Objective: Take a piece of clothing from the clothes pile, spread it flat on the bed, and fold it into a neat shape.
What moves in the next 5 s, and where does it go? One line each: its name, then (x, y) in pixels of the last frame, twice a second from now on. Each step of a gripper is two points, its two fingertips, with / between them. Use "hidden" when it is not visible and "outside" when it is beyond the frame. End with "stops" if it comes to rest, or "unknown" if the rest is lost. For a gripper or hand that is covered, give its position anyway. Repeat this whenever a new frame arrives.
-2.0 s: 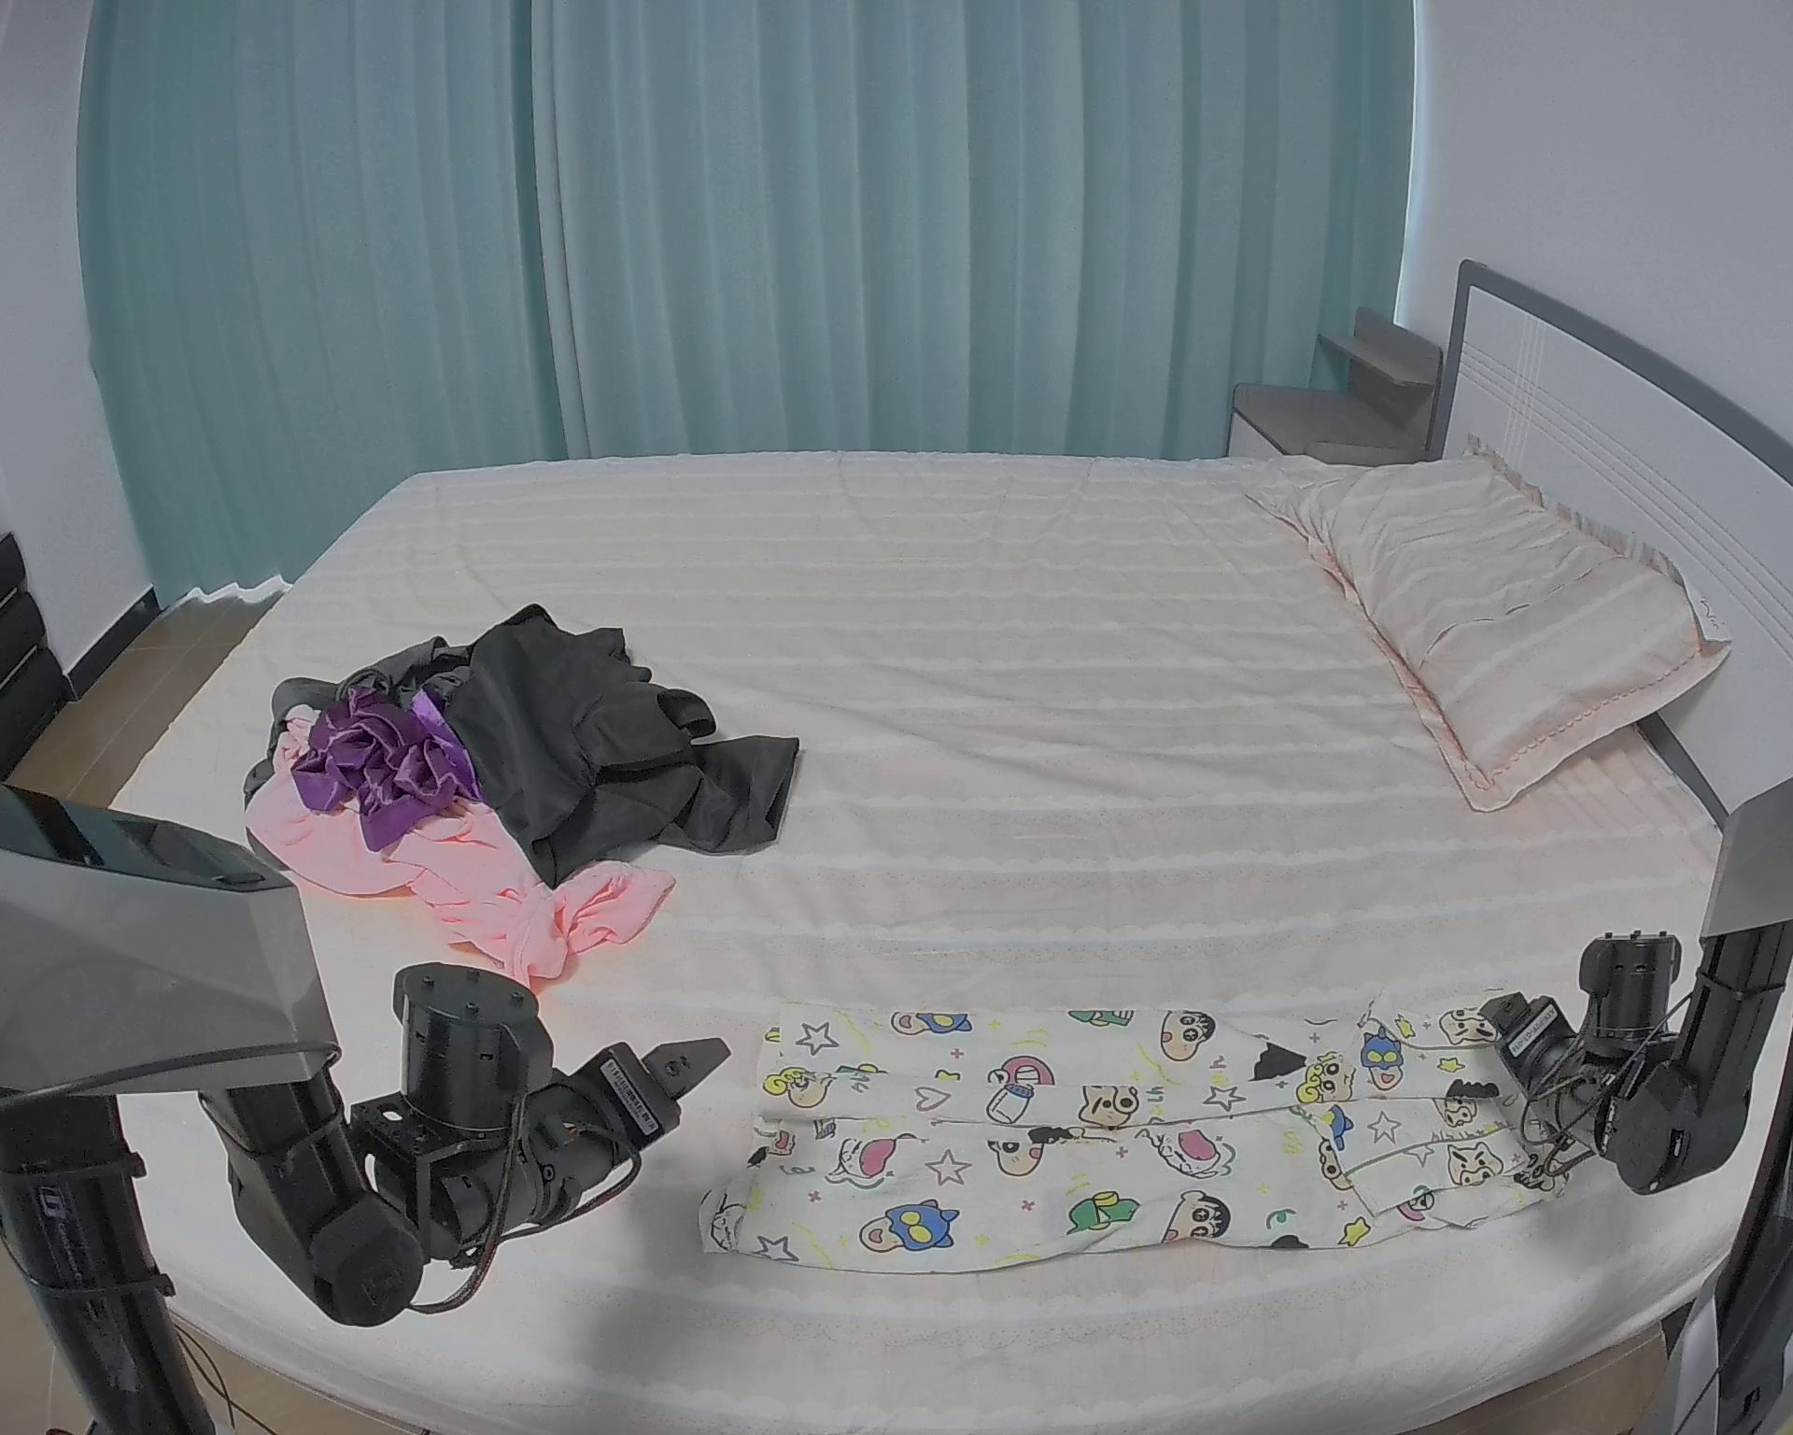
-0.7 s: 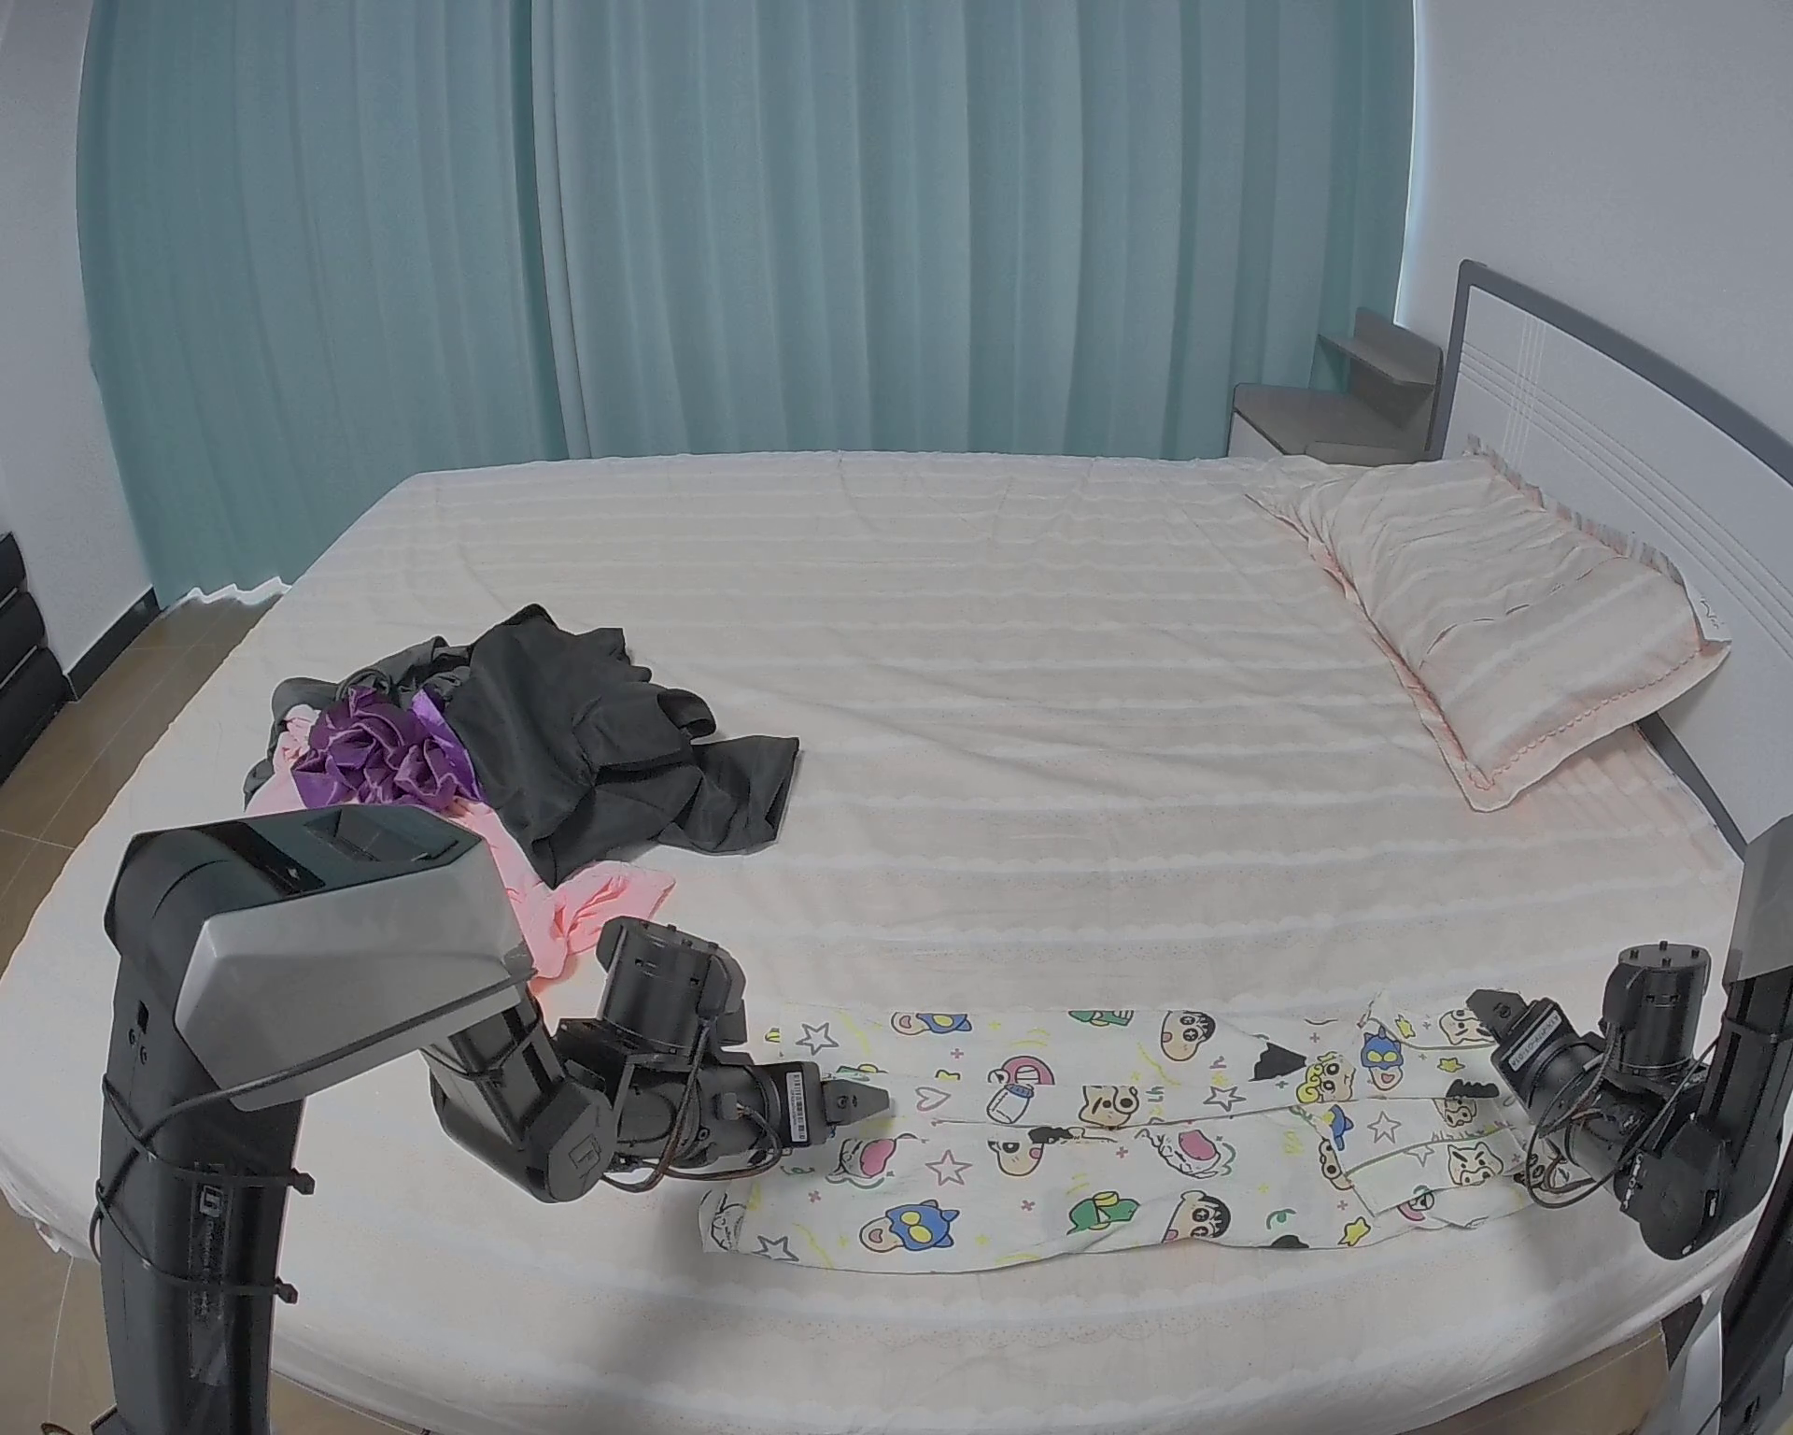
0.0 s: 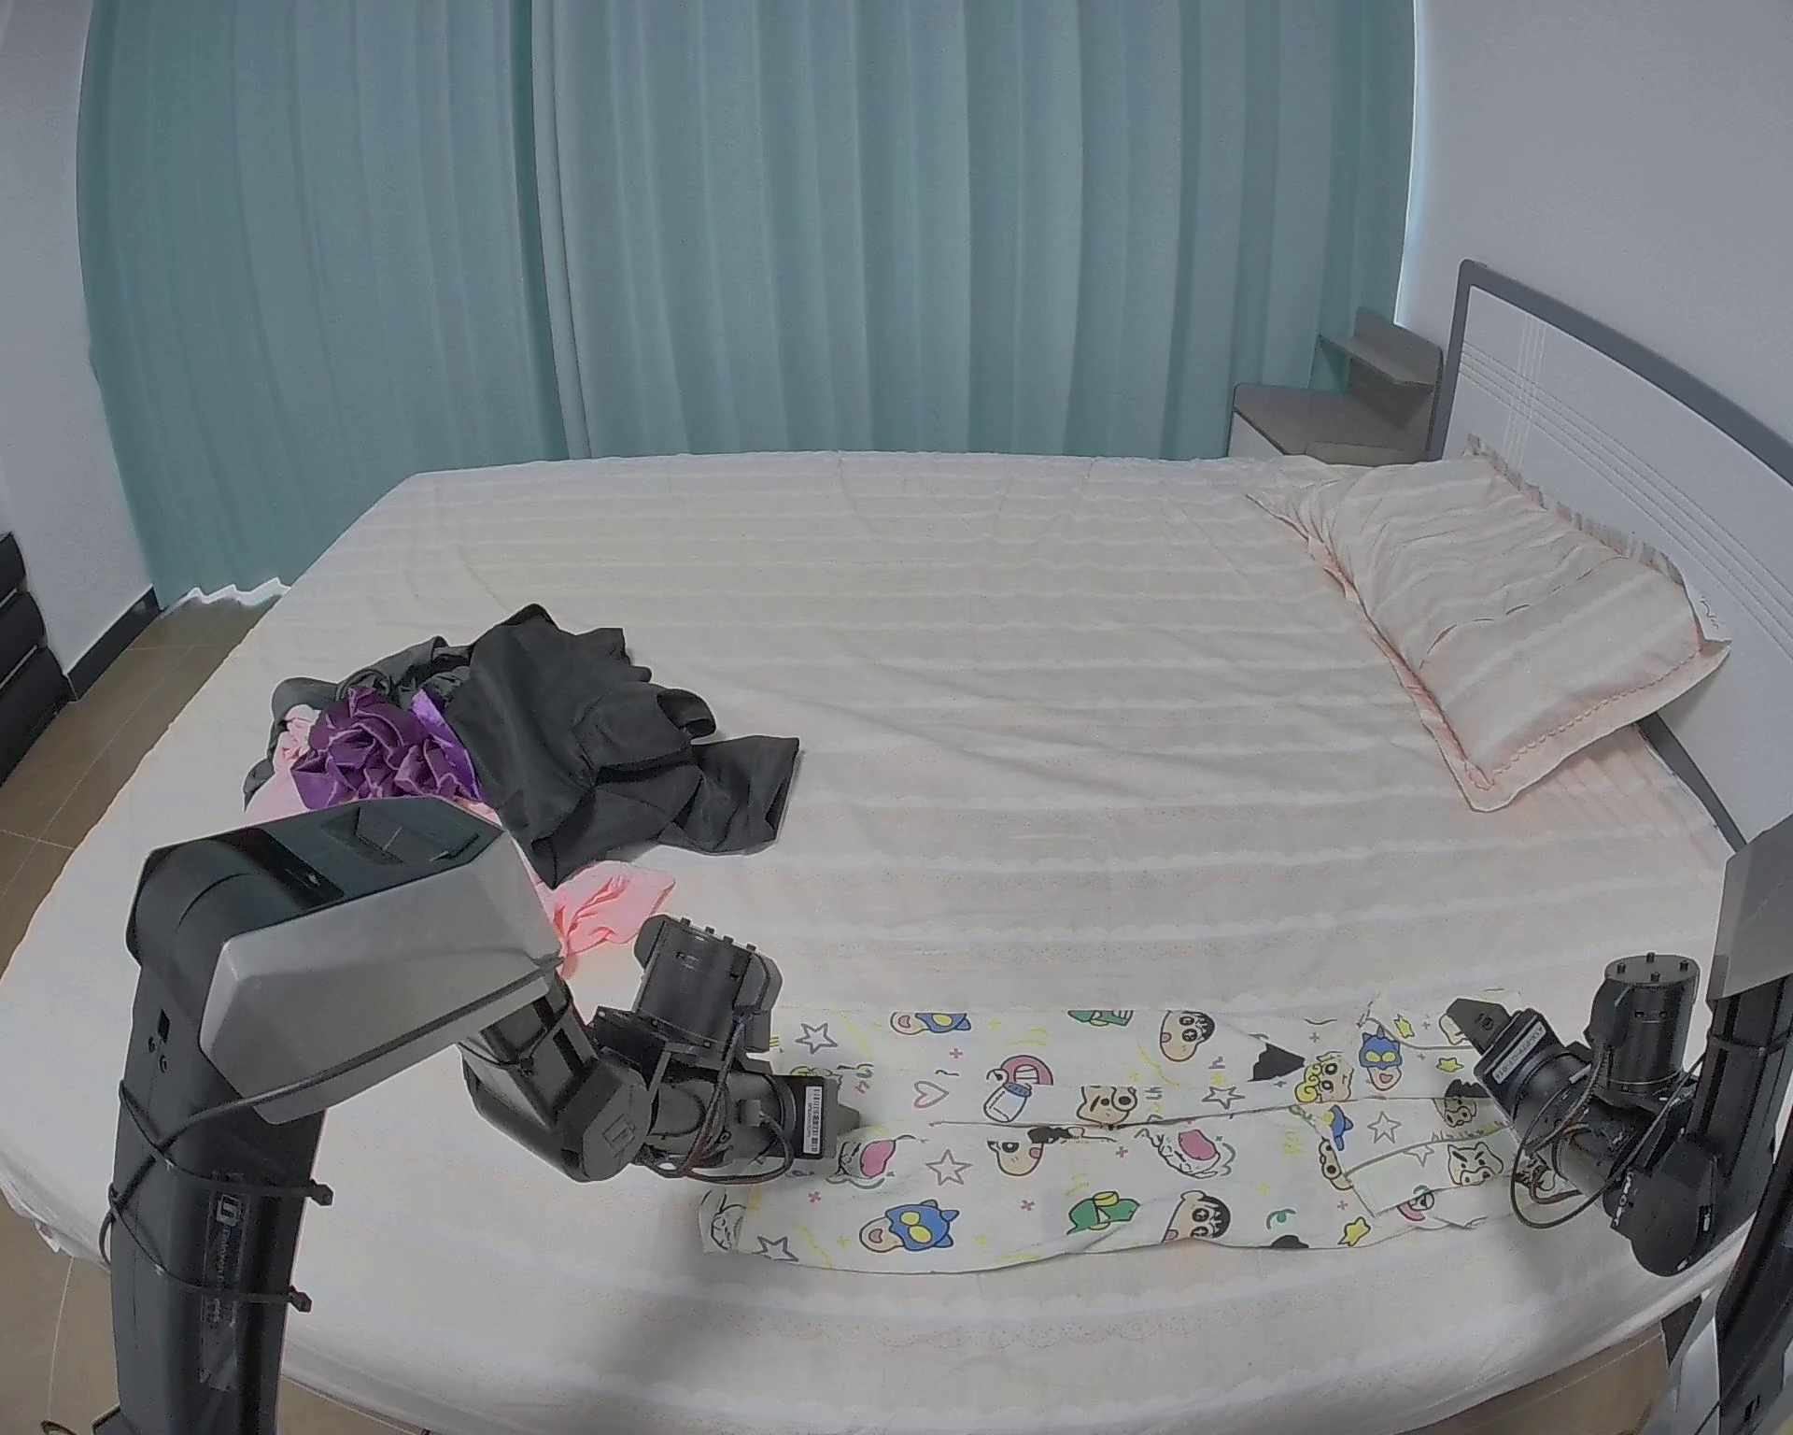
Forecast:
white cartoon-print garment: (1126, 1135) (1118, 1138) (1079, 1141) (966, 1135) (800, 1122) (748, 1115) (846, 1113) (939, 1104) (951, 1109) stops
robot's left gripper: (790, 1115)/(852, 1118) (799, 1118)/(808, 1118) (728, 1104)/(737, 1104) (605, 1070)/(612, 1069) (365, 1018)/(370, 1014) (372, 997)/(378, 993) (694, 931)/(703, 928) (1013, 936)/(1022, 931) (1040, 943)/(1048, 939) (965, 1014)/(1082, 953) (820, 1085)/(934, 1012)

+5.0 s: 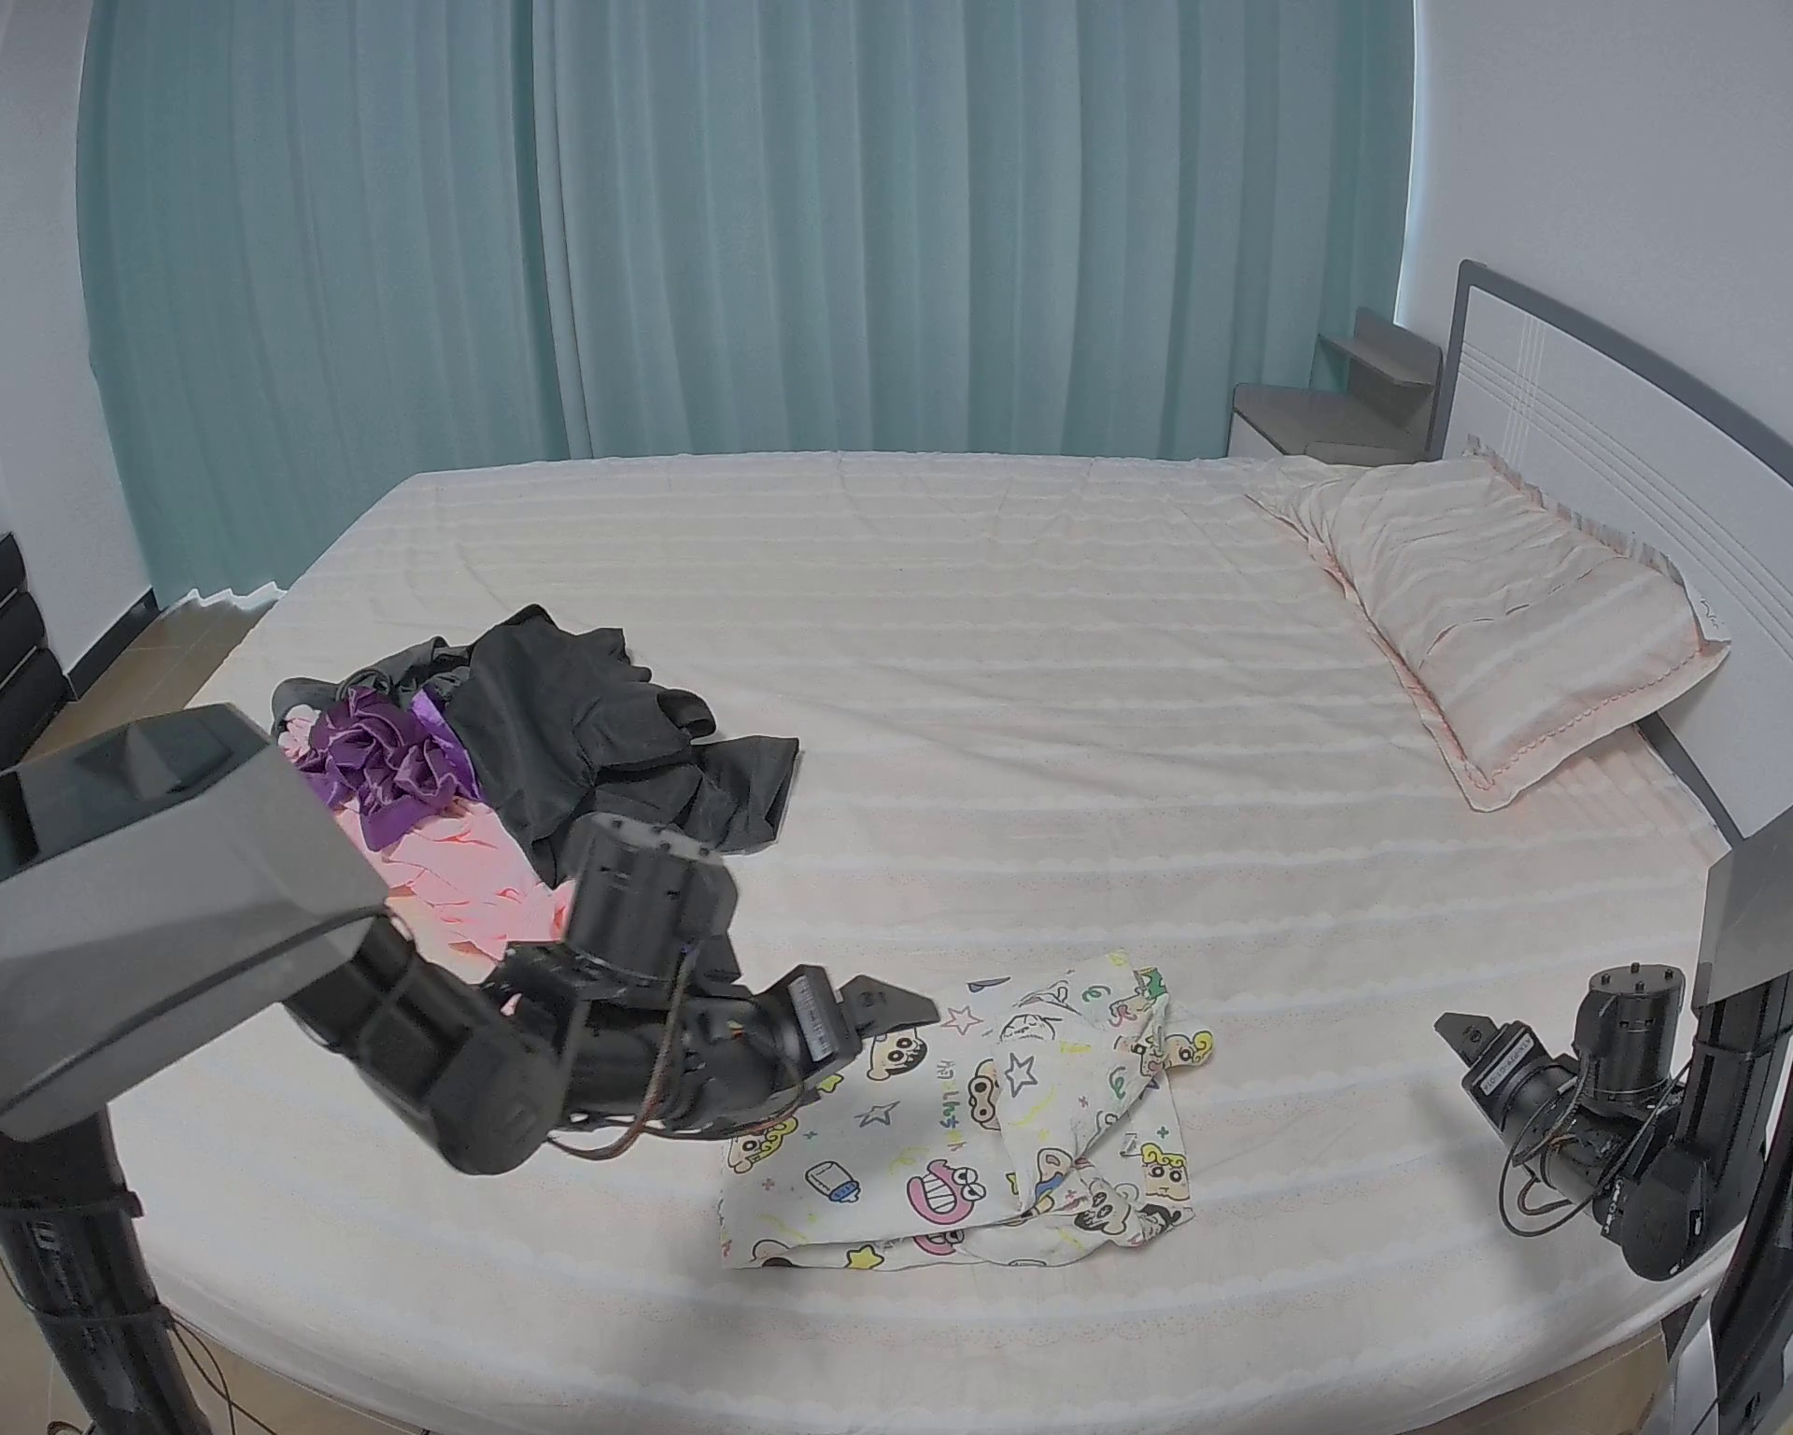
white cartoon-print garment: (958, 1121) (958, 1115) (955, 1071) (1018, 1074) (1080, 1077) (1120, 1098) (1123, 1127) (1123, 1126) (1124, 1123) (1129, 1118) (1140, 1119)
robot's left gripper: (820, 1085)/(934, 1012) (650, 1184)/(736, 1073) (640, 1205)/(719, 1089) (617, 1190)/(683, 1065) (609, 1190)/(671, 1063) (614, 1211)/(680, 1088) (625, 1220)/(693, 1101) (630, 1233)/(703, 1121) (629, 1242)/(706, 1134) stops
robot's right gripper: (1446, 1024)/(1507, 1106) (1426, 1028)/(1488, 1109) (1389, 1032)/(1462, 1105) (1361, 1000)/(1445, 1061) (1292, 940)/(1395, 982) (1208, 917)/(1322, 940) (1146, 1003)/(1267, 984) (1153, 1024)/(1236, 997) (1246, 998)/(1253, 996) (1353, 1076)/(1360, 1074) (1357, 1146)/(1393, 1140)

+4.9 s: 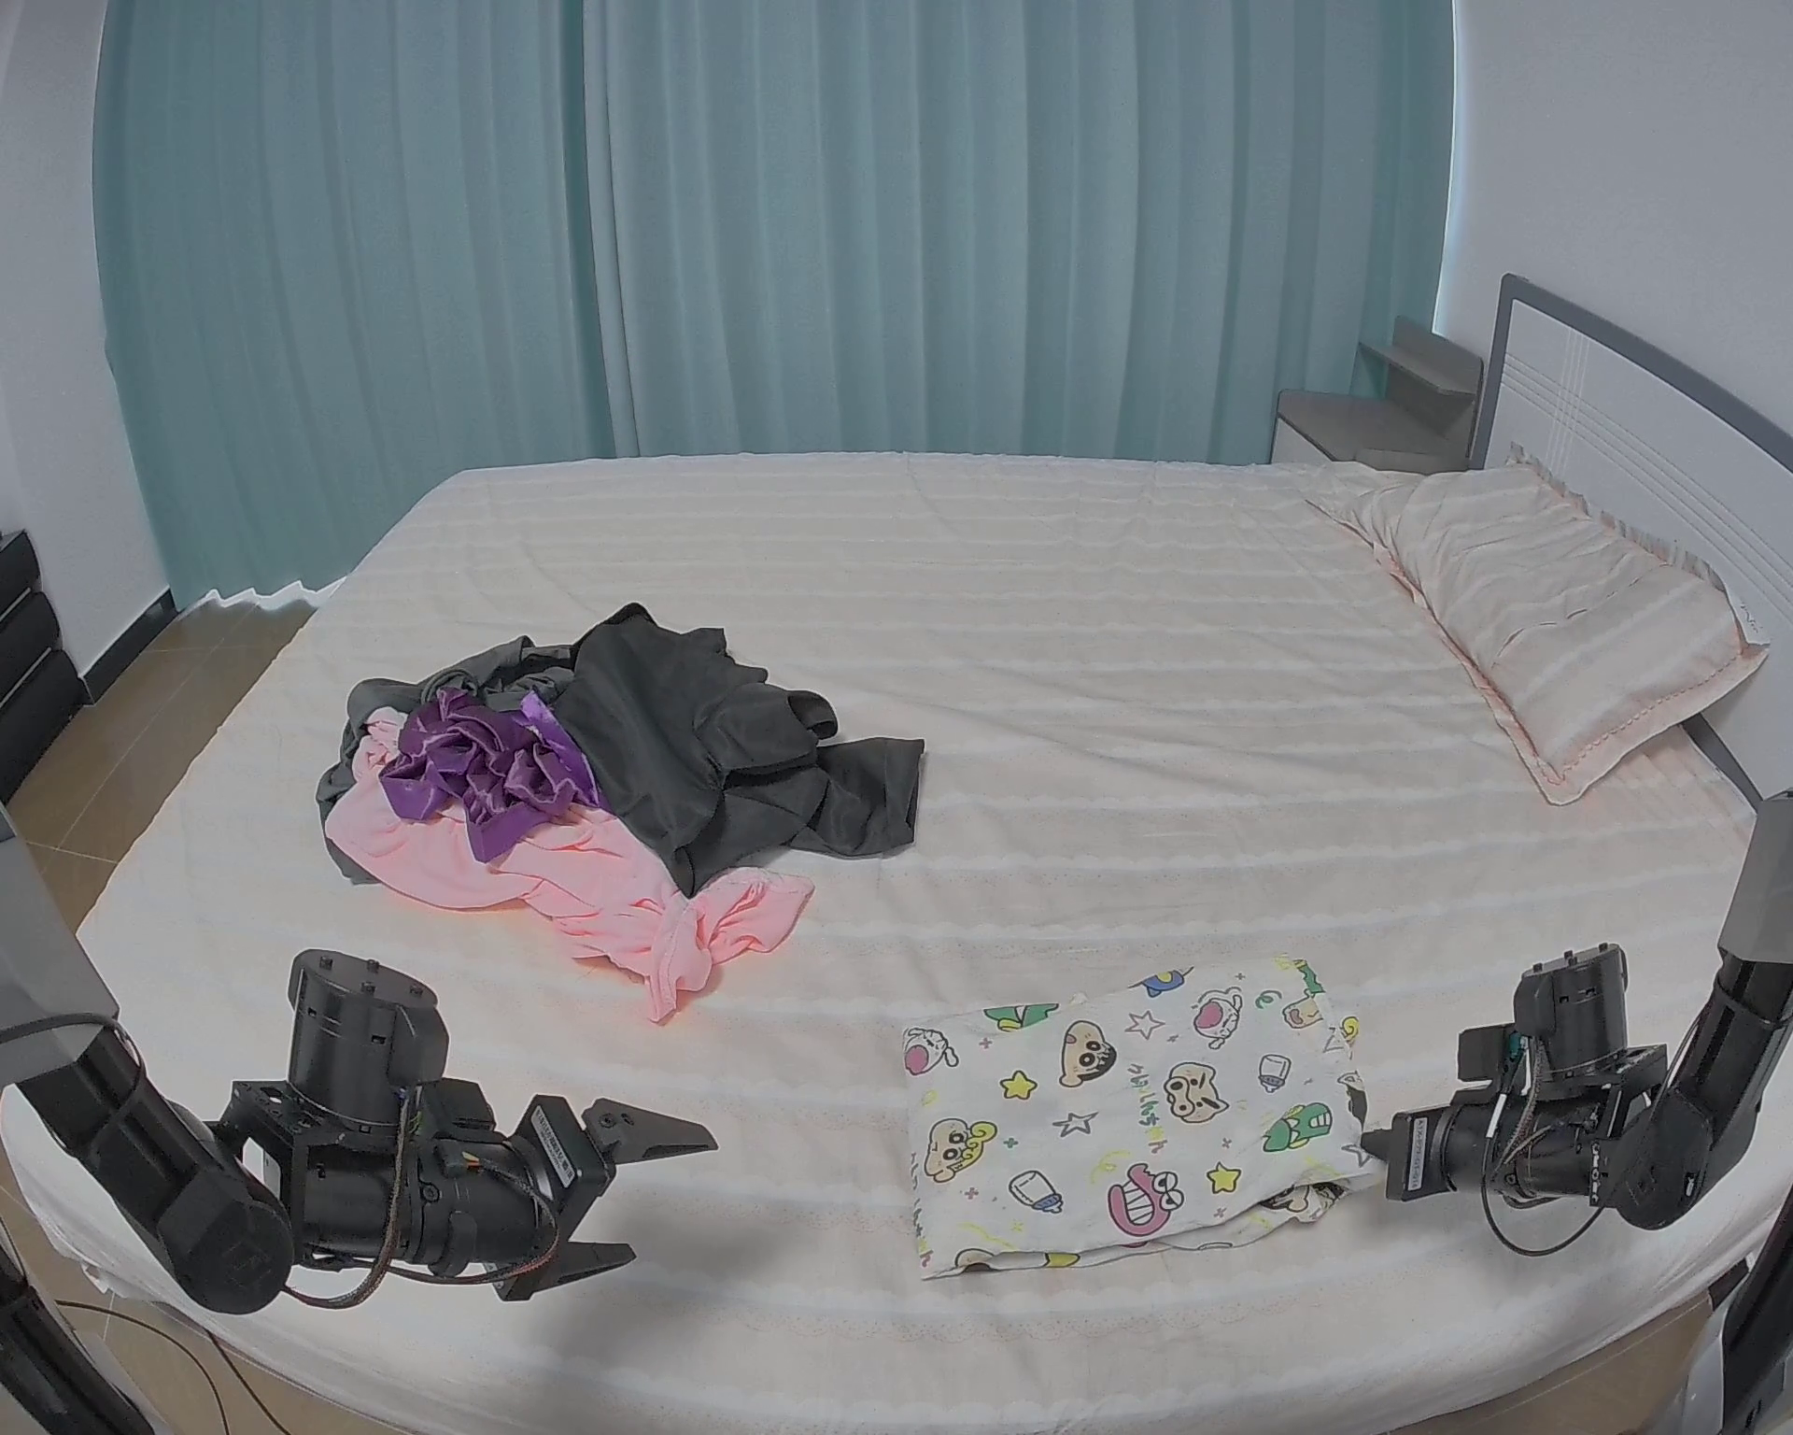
robot's right gripper: (1368, 1139)/(1378, 1137) (1334, 1154)/(1429, 1165) (1294, 1162)/(1372, 1215) (1297, 1162)/(1347, 1210) (1338, 1203)/(1342, 1206) (1333, 1218)/(1393, 1242) (1358, 1057)/(1444, 1096) (1248, 953)/(1335, 994) (1220, 977)/(1308, 1015) (1232, 975)/(1319, 1014) (1253, 992)/(1290, 1009)

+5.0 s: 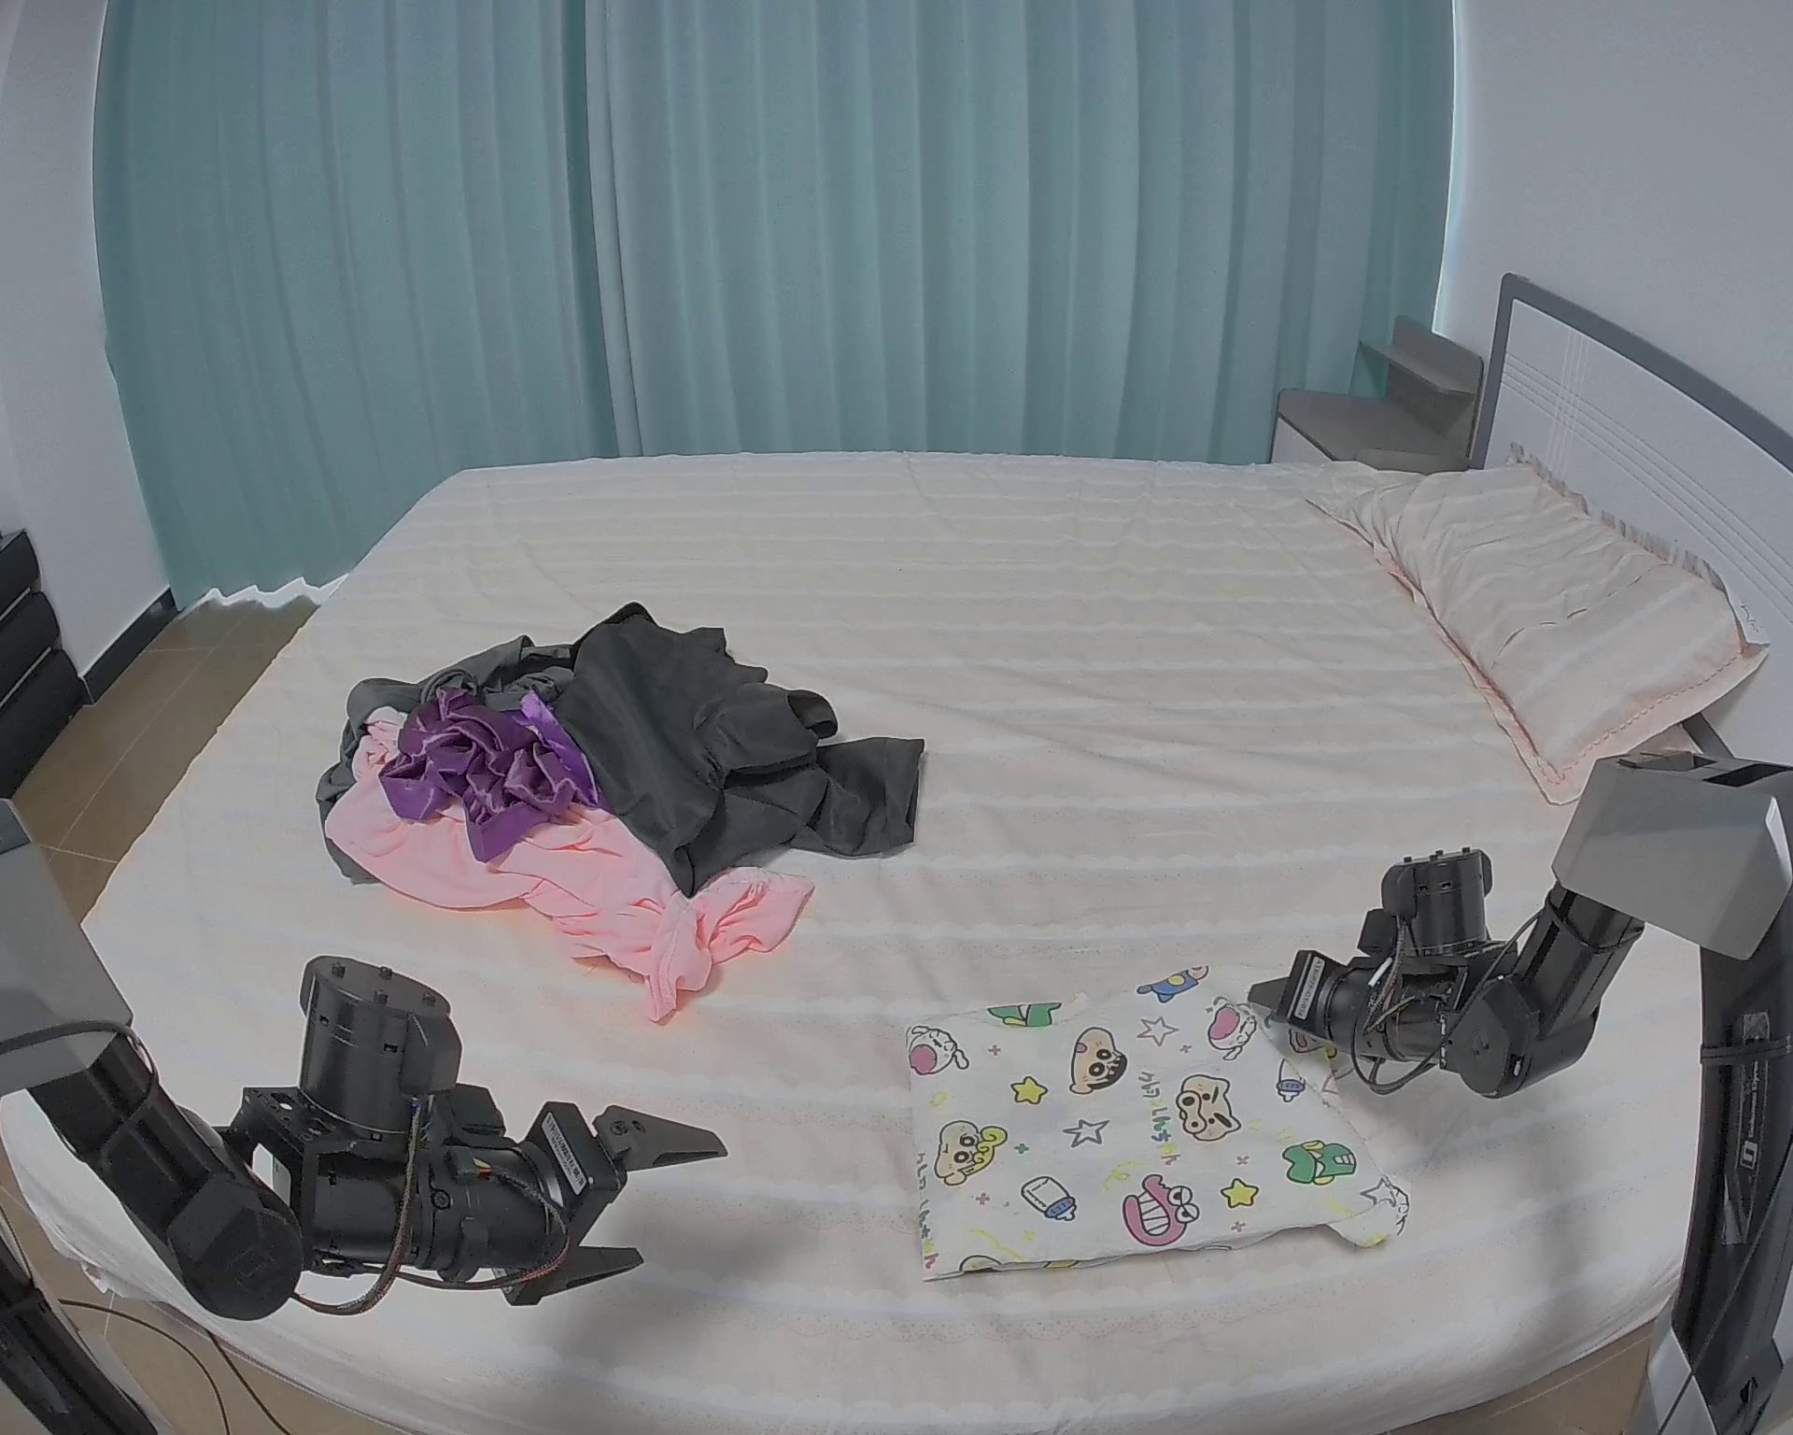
robot's right gripper: (1253, 992)/(1290, 1009) (1301, 991)/(1305, 993) (1276, 952)/(1351, 999) (1270, 954)/(1337, 1012) (1319, 983)/(1322, 985) (1313, 959)/(1359, 1002) (1355, 1013)/(1429, 1070) (1335, 1099)/(1417, 1138) (1344, 1159)/(1374, 1170) (1383, 1197)/(1387, 1198) (1383, 1200)/(1410, 1203)

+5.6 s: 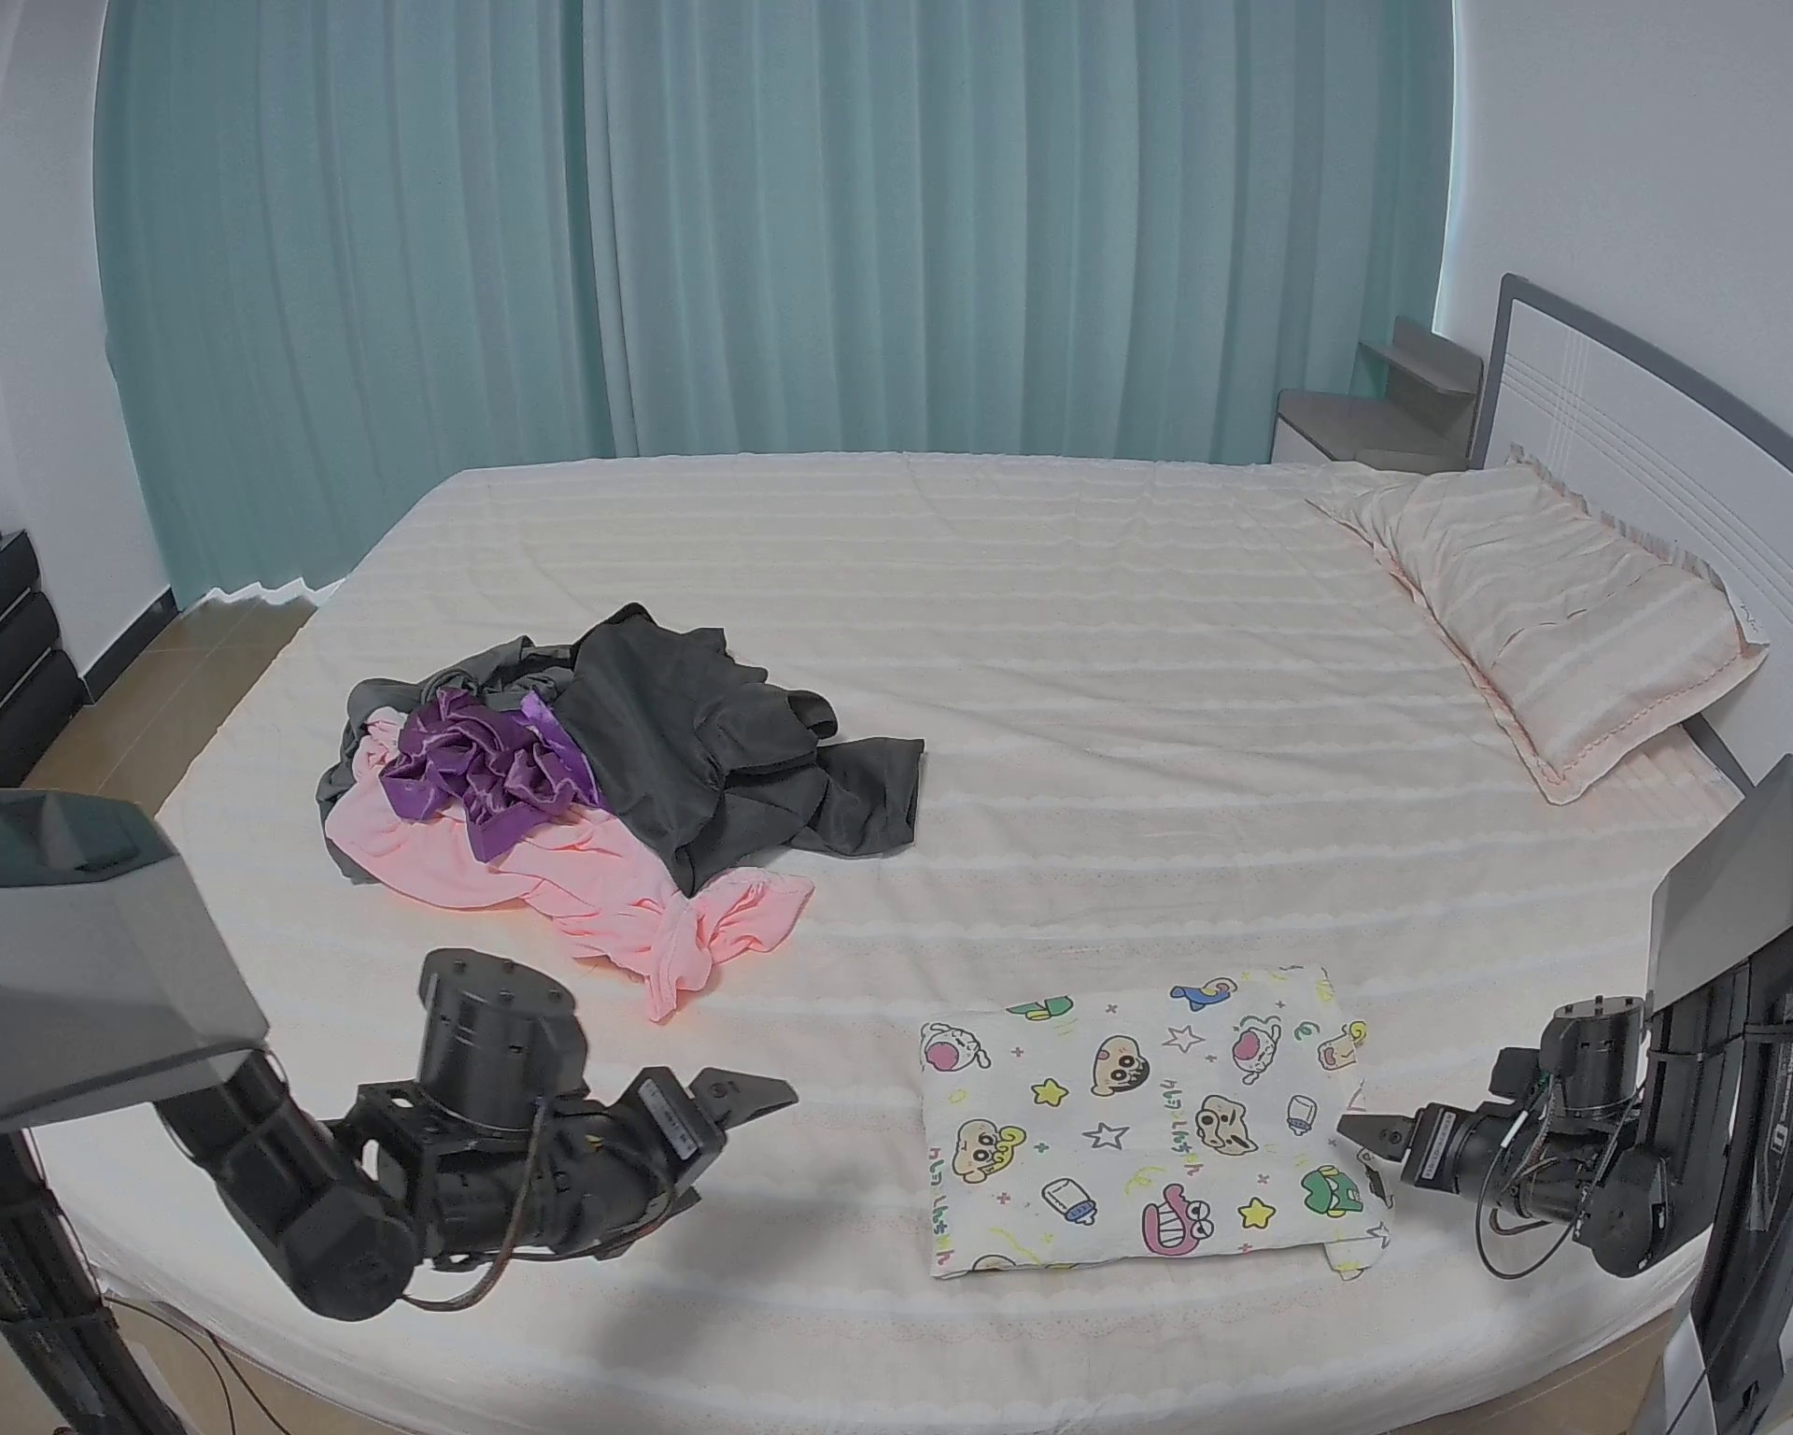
white cartoon-print garment: (1151, 1127) (1109, 1131) (1067, 1134) (1041, 1143) (1020, 1152) stops
robot's left gripper: (695, 1192)/(787, 1097) (778, 1185)/(877, 1090) (801, 1200)/(904, 1107) (759, 1184)/(875, 1119) (757, 1154)/(879, 1109) (786, 1146)/(903, 1104) (835, 1142)/(844, 1139) (827, 1137)/(836, 1133) (820, 1133)/(828, 1129) (805, 1128)/(813, 1124) (795, 1132)/(804, 1128)
robot's right gripper: (1346, 1121)/(1431, 1142) (1302, 1108)/(1382, 1143) (1304, 1096)/(1384, 1131) (1250, 1092)/(1332, 1121) (1174, 1103)/(1261, 1122) (1133, 1118)/(1218, 1131) (1161, 1135)/(1166, 1135) (1164, 1138)/(1168, 1139) (1167, 1132)/(1172, 1132) stops

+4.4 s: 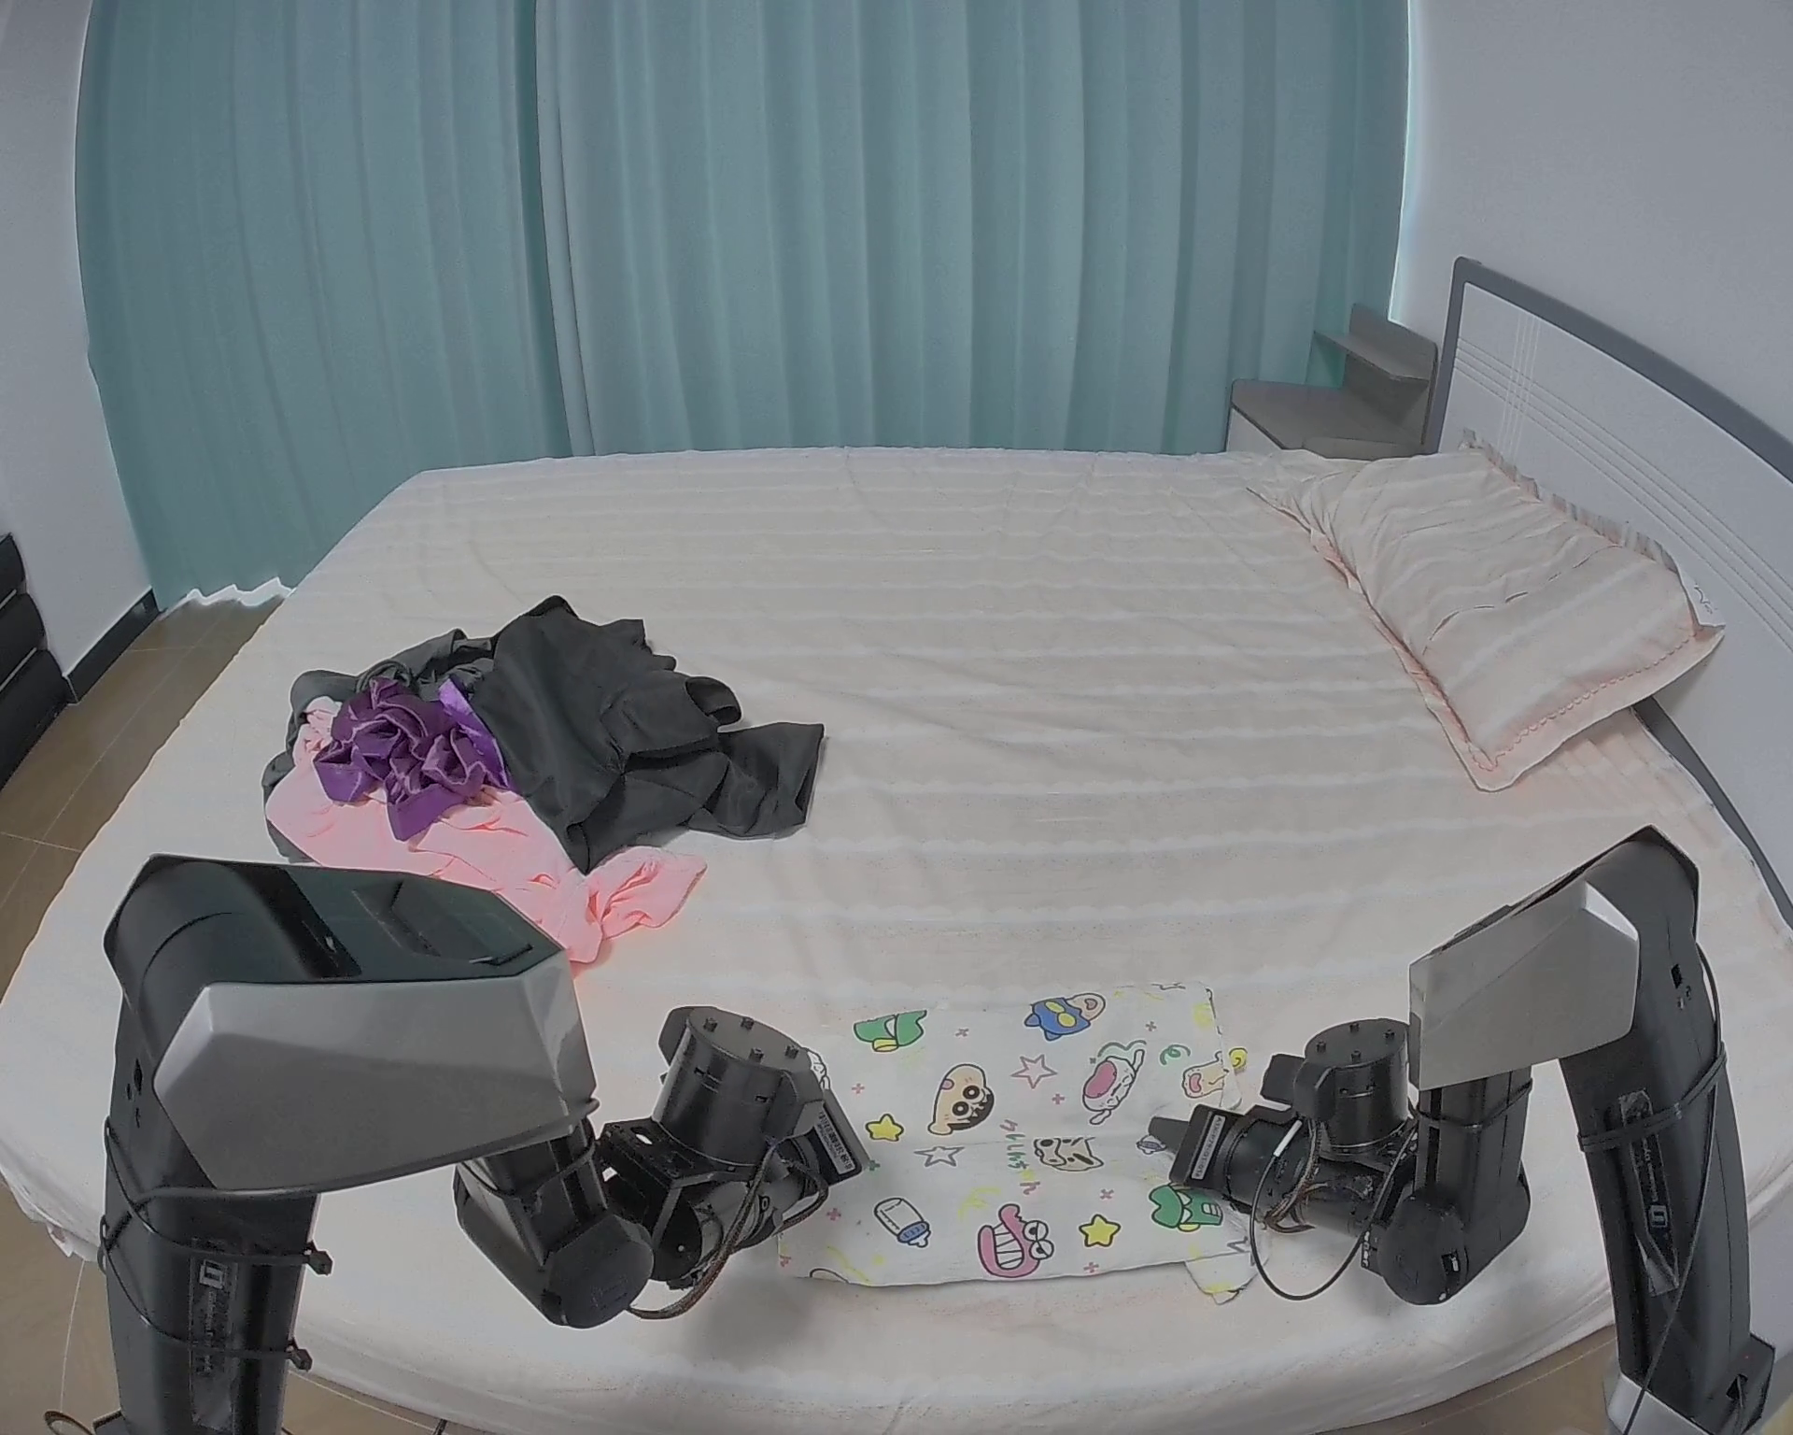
white cartoon-print garment: (1011, 1144) (1012, 1146) (1013, 1148) (1014, 1149) (1019, 1154) (1023, 1171) (1023, 1180) stops
robot's left gripper: (806, 1127)/(815, 1123) (797, 1131)/(806, 1127) (791, 1134)/(799, 1130) (790, 1136)/(799, 1132) (791, 1139)/(800, 1135) (744, 1176)/(857, 1121) (744, 1135)/(830, 1046) (732, 1115)/(813, 1022) stops
robot's right gripper: (1168, 1120)/(1173, 1121) (1168, 1118)/(1173, 1119) (1170, 1116)/(1174, 1117) (1174, 1112)/(1179, 1113) (1180, 1115)/(1185, 1117) (1158, 1115)/(1245, 1137) (1209, 1190)/(1302, 1204) (1234, 1241)/(1266, 1242) (1282, 1270)/(1287, 1269) (1264, 1239)/(1333, 1230) (1210, 1049)/(1305, 1057)

